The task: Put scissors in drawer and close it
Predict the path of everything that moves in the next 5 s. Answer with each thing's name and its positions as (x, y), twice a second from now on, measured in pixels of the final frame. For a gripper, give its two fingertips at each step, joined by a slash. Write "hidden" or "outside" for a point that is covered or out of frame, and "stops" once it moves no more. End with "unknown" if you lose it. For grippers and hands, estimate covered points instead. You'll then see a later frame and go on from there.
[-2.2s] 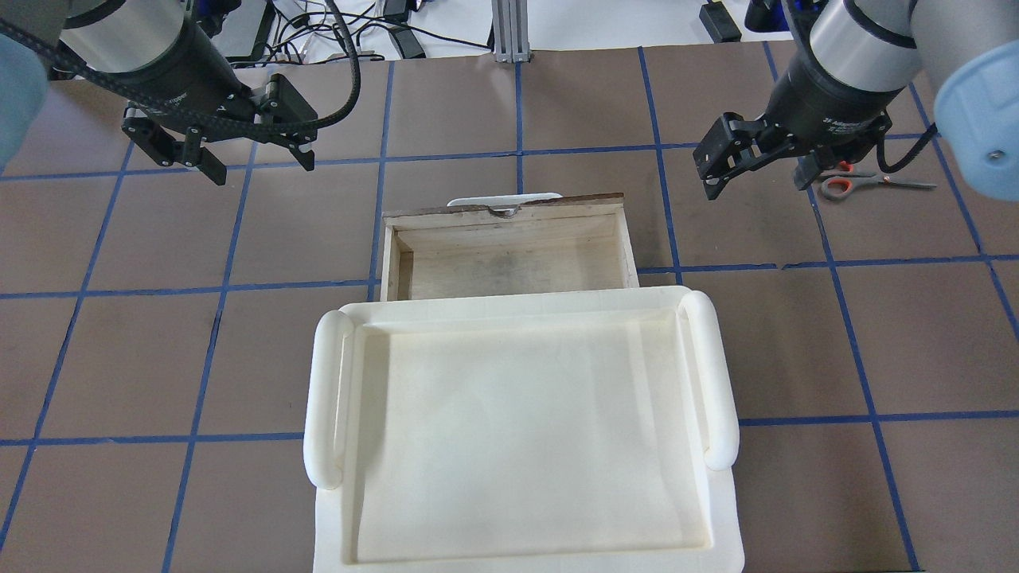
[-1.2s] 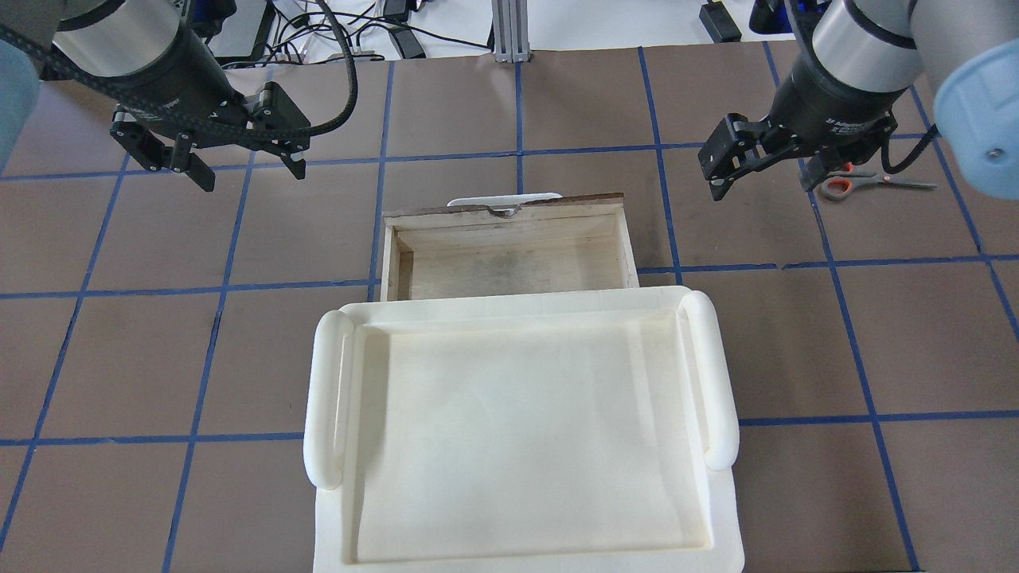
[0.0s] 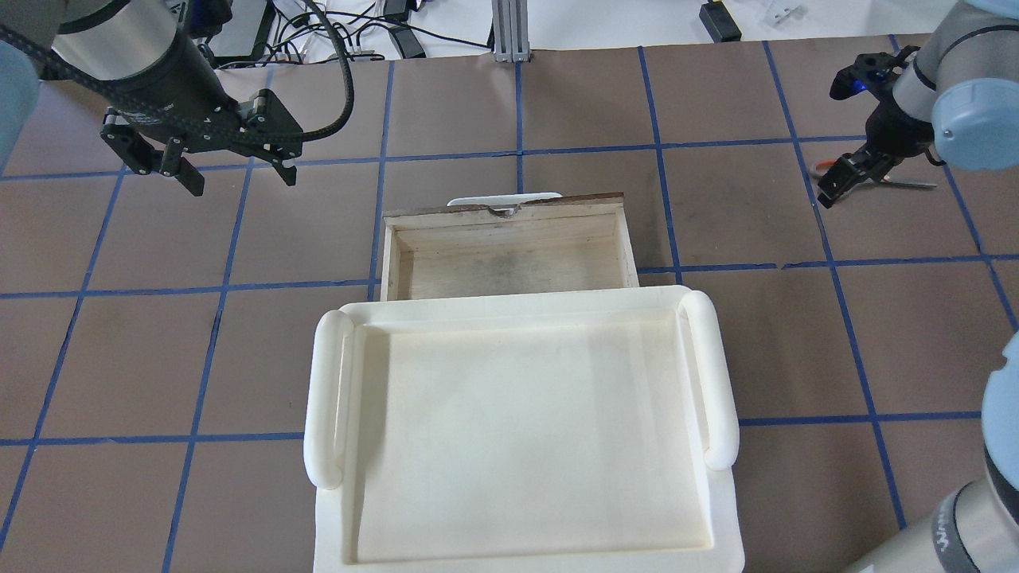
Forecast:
orange and grey scissors: (865, 181) (865, 181) (865, 181) (865, 181) (865, 181) (865, 181) (865, 181) (865, 181) (865, 181) (867, 168) (871, 150)
right gripper: (825, 205)/(876, 180) (873, 192)/(896, 186) (872, 192)/(891, 181) (872, 193)/(871, 154) (874, 194)/(865, 146) (875, 198)/(865, 150) (872, 200)/(865, 159) (869, 193)/(866, 168) (868, 187)/(866, 173) (872, 174)/(869, 161) (877, 157)/(873, 145)

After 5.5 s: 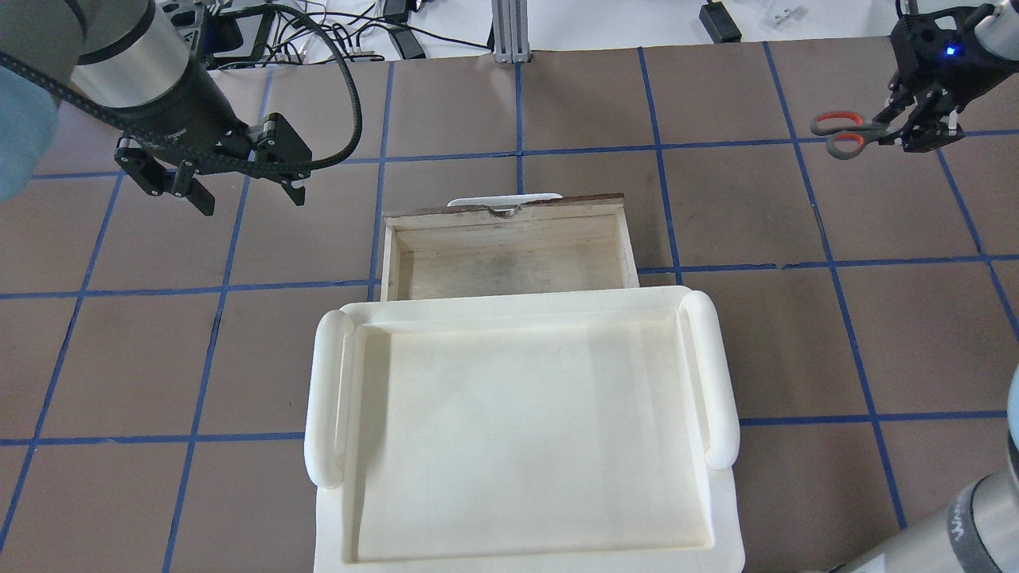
orange and grey scissors: (874, 134) (780, 164) (686, 195) (597, 225) (525, 251) (495, 264) (493, 268) (492, 274) (502, 282) stops
right gripper: (882, 142)/(877, 129) (793, 174)/(787, 159) (703, 206)/(697, 188) (618, 237)/(613, 218) (548, 267)/(544, 248) (518, 281)/(515, 262) (514, 286)/(512, 267) (511, 291)/(510, 270) (514, 289)/(514, 262) (535, 261)/(540, 237) (608, 201)/(624, 193)

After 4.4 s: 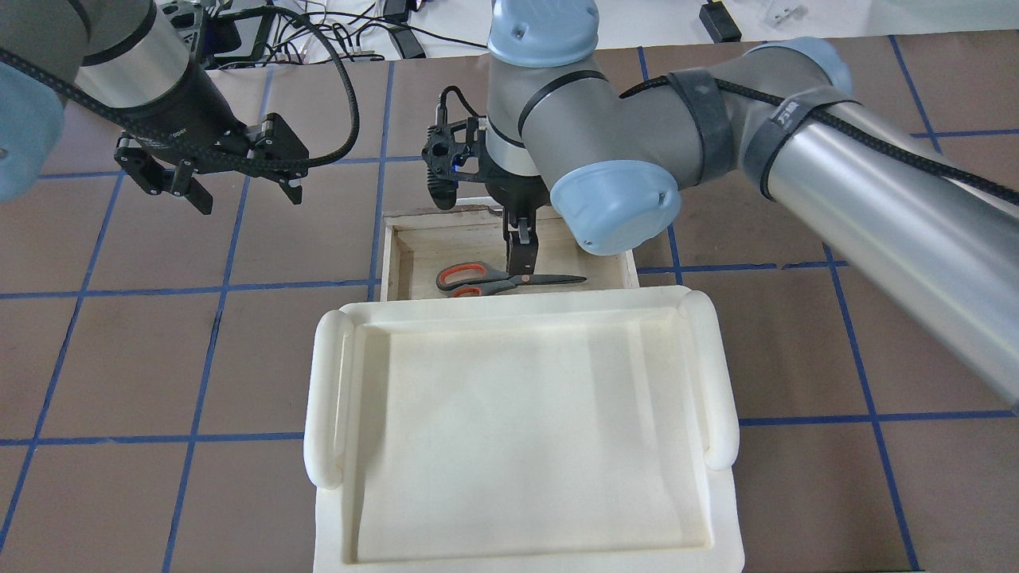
left gripper: (207, 212)/(298, 202) (217, 201)/(304, 192) (230, 177)/(313, 170) (259, 146)/(339, 141) (307, 141)/(383, 136) (365, 153)/(437, 146) (400, 175)/(467, 170) (424, 195)/(487, 189) (430, 204)/(491, 195) stops
right gripper: (517, 275)/(521, 247) (591, 215)/(605, 203) (639, 169)/(667, 156) (652, 167)/(710, 134) (676, 169)/(760, 136) (699, 156)/(793, 139) (697, 158)/(792, 144) (696, 160)/(792, 150) (696, 164)/(793, 156) stops

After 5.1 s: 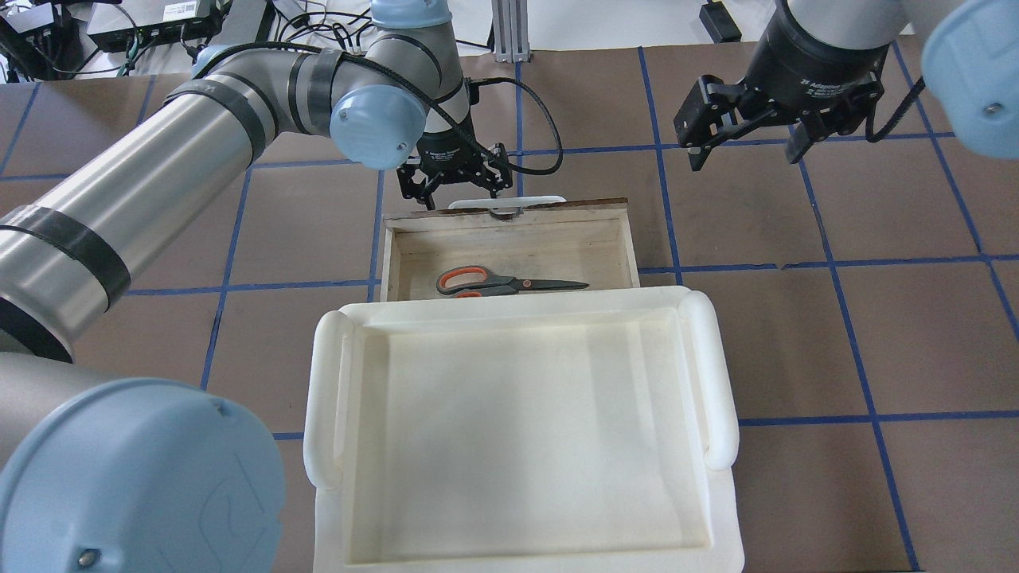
orange and grey scissors: (503, 285) (503, 287) (503, 289) (503, 291) (503, 293) (503, 294) (503, 296) (503, 303) (502, 309) (502, 314) hidden
wooden drawer with white handle: (509, 261) (509, 263) (509, 265) (509, 267) (509, 269) (509, 270) (509, 272) (509, 279) (507, 285) (507, 292) (508, 300)
left gripper: (430, 209)/(495, 197) (428, 207)/(493, 197) (427, 206)/(491, 197) (425, 205)/(489, 197) (428, 209)/(493, 200) (431, 216)/(496, 207) (433, 223)/(500, 213) (431, 228)/(496, 216) (429, 235)/(495, 222) (427, 242)/(494, 228) (427, 251)/(494, 236)

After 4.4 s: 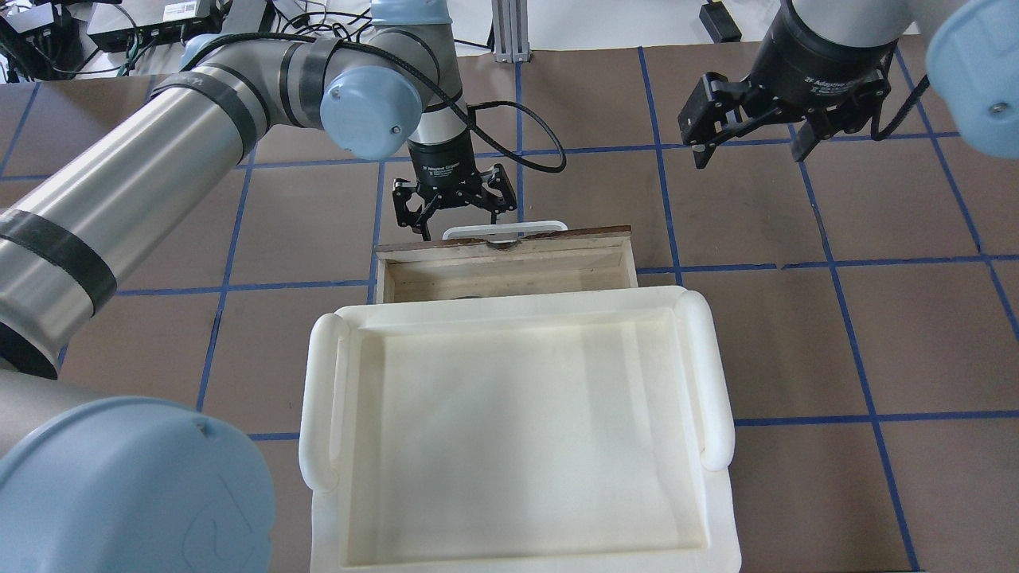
wooden drawer with white handle: (506, 290) (507, 298) (509, 306) (511, 313) (513, 325) (513, 340) (513, 348) (513, 355) hidden hidden hidden
left gripper: (427, 240)/(494, 226) (427, 249)/(494, 234) (427, 258)/(495, 242) (428, 266)/(497, 250) (428, 277)/(497, 258) (427, 290)/(497, 270) (425, 297)/(497, 278) (427, 303)/(499, 286) stops

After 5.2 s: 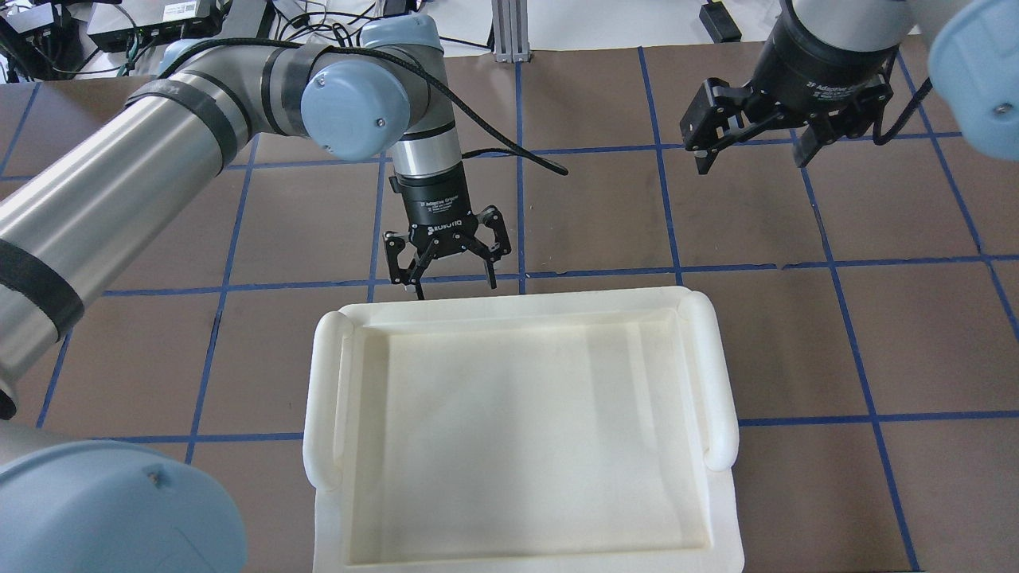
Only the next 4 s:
left gripper: (420, 299)/(494, 288) (379, 231)/(455, 220) (338, 164)/(416, 151) (289, 129)/(372, 118) (221, 123)/(307, 116) (188, 132)/(273, 126) (185, 148)/(269, 140) (189, 151)/(272, 139) (186, 162)/(272, 151)

